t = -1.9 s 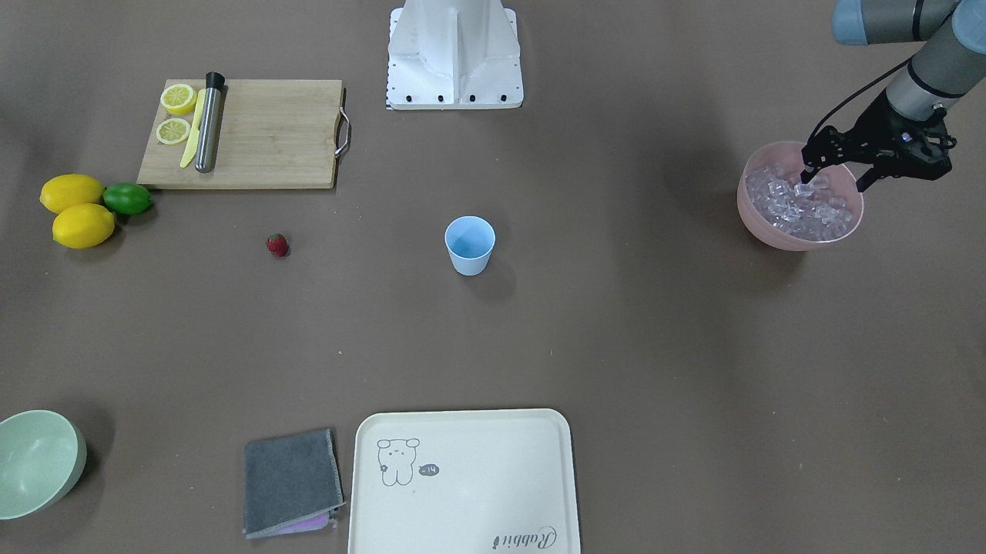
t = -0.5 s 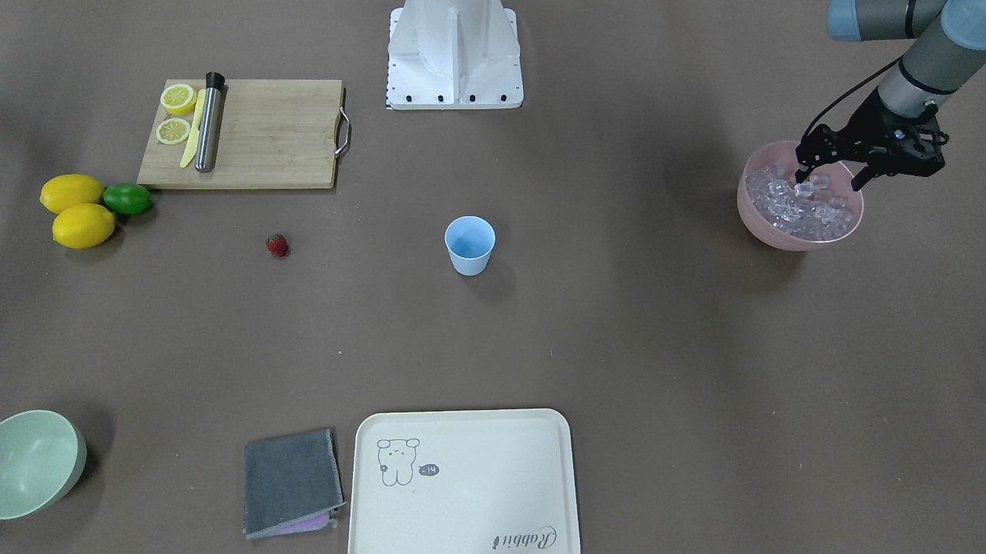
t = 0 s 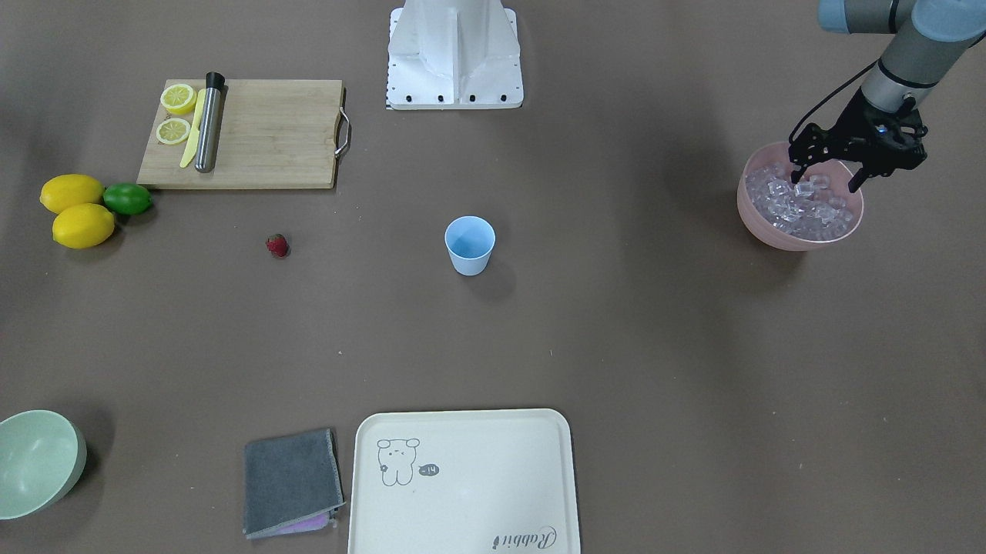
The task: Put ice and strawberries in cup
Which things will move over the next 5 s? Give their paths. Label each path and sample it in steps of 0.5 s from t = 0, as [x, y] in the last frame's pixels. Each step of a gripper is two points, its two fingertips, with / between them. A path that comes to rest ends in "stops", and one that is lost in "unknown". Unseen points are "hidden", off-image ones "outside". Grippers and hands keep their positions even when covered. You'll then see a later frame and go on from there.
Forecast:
clear ice cube: [806, 189] [806, 189] [806, 189] [806, 189] [806, 189] [806, 189] [806, 185] [787, 176] [743, 166] [656, 173] [535, 195]
robot's left gripper: [848, 189]/[795, 180] [834, 188]/[789, 180] [823, 188]/[791, 181] [825, 188]/[793, 183] [820, 187]/[792, 182] [816, 186]/[797, 183] [810, 183]/[795, 180] [819, 170]/[805, 166] [782, 155]/[766, 151] [644, 157]/[627, 156] [542, 188]/[525, 188]

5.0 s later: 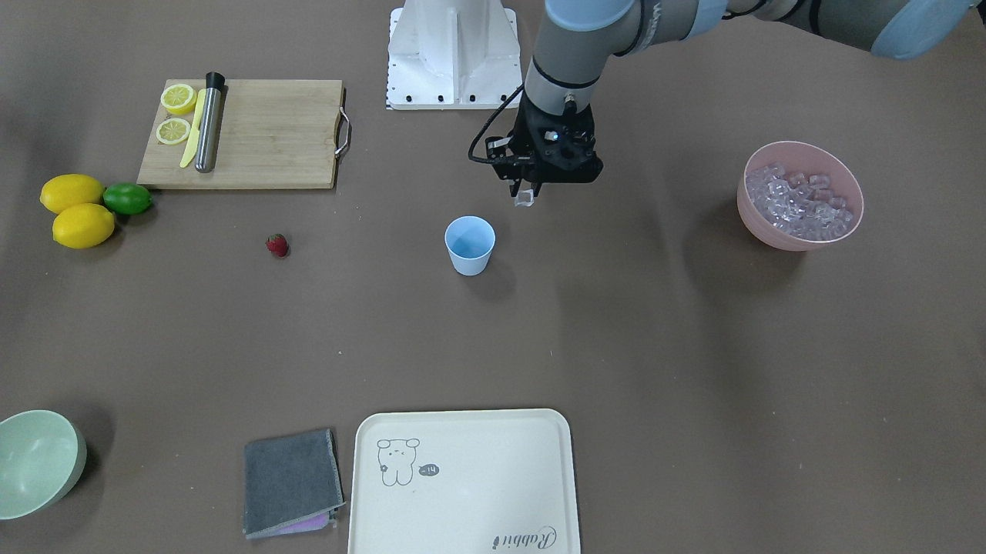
robot's left gripper: [536, 193]/[519, 193] [496, 228]/[480, 228] [494, 220]/[461, 219] [579, 221]/[523, 217] [724, 230]/[664, 224] [831, 199]/[778, 201] [845, 189]/[802, 195] [815, 194]/[778, 201] [806, 189]/[774, 196] [798, 189]/[770, 194] [795, 187]/[773, 191]

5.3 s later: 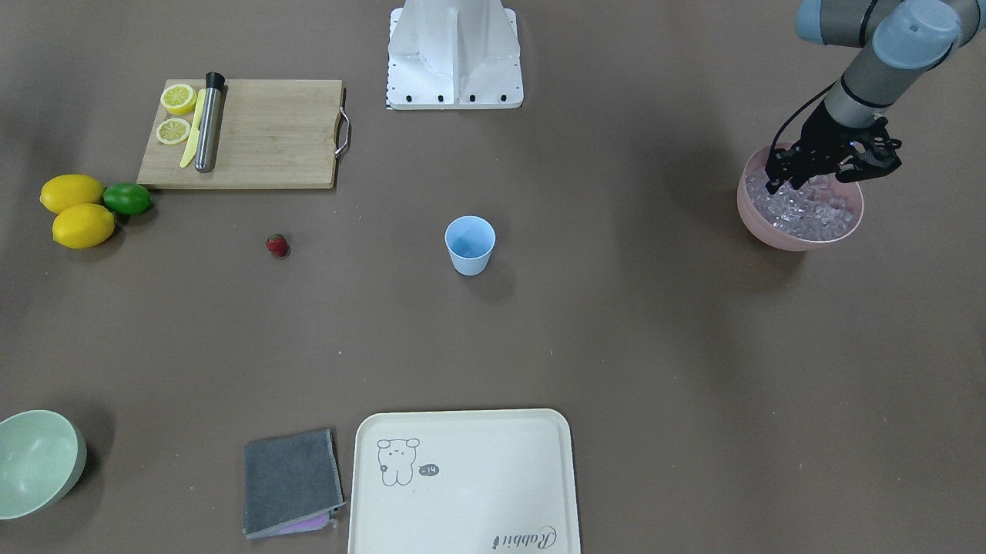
clear ice cube: [780, 189] [775, 183] [770, 177] [741, 178] [646, 198] [550, 218] [479, 235] [472, 245] stops
robot's left gripper: [794, 186]/[771, 190] [787, 186]/[770, 189] [777, 179]/[767, 180] [761, 168]/[750, 170] [661, 190]/[649, 191] [538, 214]/[525, 216] [485, 232]/[471, 233] [498, 223]/[453, 226] [607, 229]/[549, 226] [722, 223]/[663, 211] [833, 205]/[772, 205]

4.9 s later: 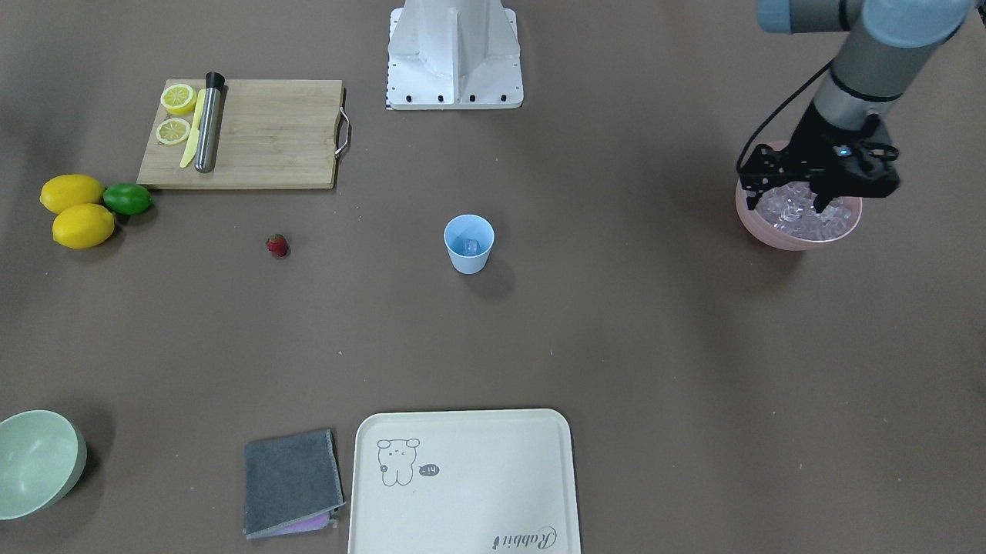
robot's left gripper: [811, 209]/[750, 205] [866, 193]/[823, 209] [876, 203]/[849, 226] [848, 196]/[826, 222] [852, 177]/[832, 204] [848, 186]/[829, 212] [840, 192]/[824, 213] [835, 193]/[820, 212] [831, 195]/[817, 212] stops

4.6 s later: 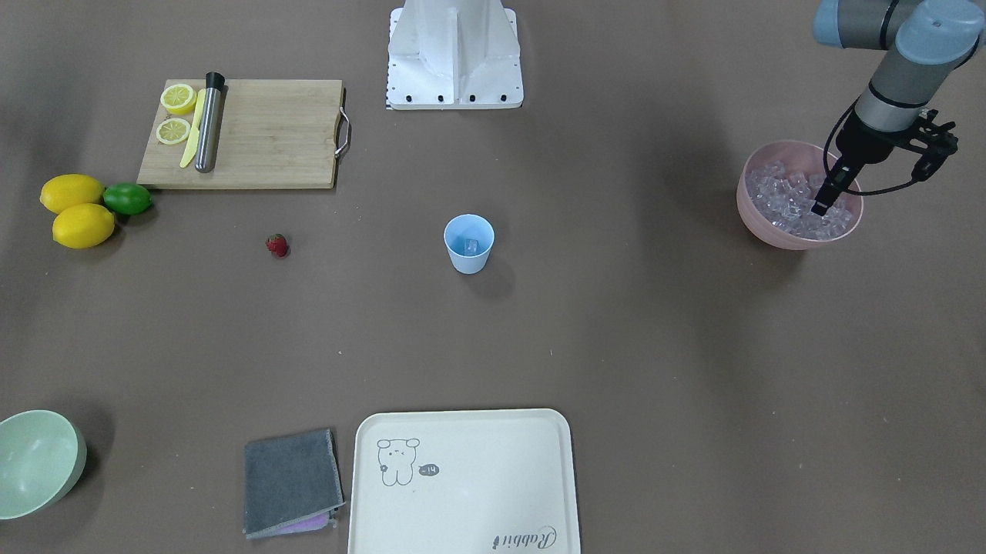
clear ice cube: [817, 214] [810, 205] [804, 197] [699, 206] [572, 219] [529, 230] [495, 242] [467, 251] stops
robot's left gripper: [830, 198]/[818, 212] [824, 197]/[818, 204] [819, 186]/[813, 193] [714, 202]/[705, 208] [570, 216]/[558, 221] [495, 231]/[481, 234] [480, 229]/[466, 232] [504, 221]/[455, 229] [590, 224]/[531, 224] [704, 230]/[641, 227] [803, 233]/[737, 225]
robot's right gripper: outside outside outside outside outside outside outside outside outside [76, 212]/[12, 222] [248, 222]/[187, 228]

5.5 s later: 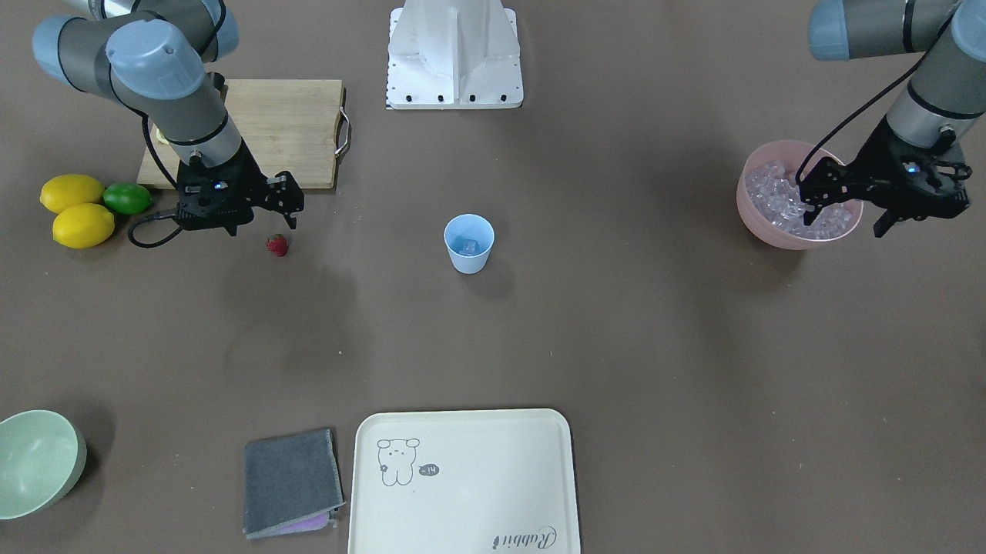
red strawberry: [277, 245] [277, 245] [277, 245] [287, 241] [322, 228] [358, 216] [395, 207] [437, 209] [466, 218] [474, 236] [478, 246]
robot's left gripper: [874, 232]/[808, 221] [887, 228]/[822, 217] [886, 227]/[821, 216] [886, 226]/[820, 215] [886, 225]/[820, 214] [887, 227]/[822, 216] [890, 232]/[826, 222] stops
robot's right gripper: [291, 228]/[236, 233] [294, 232]/[245, 237] [294, 238]/[250, 244] [298, 247]/[261, 253] [287, 247]/[269, 251] [329, 228]/[310, 231] [421, 210]/[400, 213] [464, 210]/[444, 213] [477, 220]/[457, 222] [485, 228]/[464, 230] [498, 222]/[442, 229]

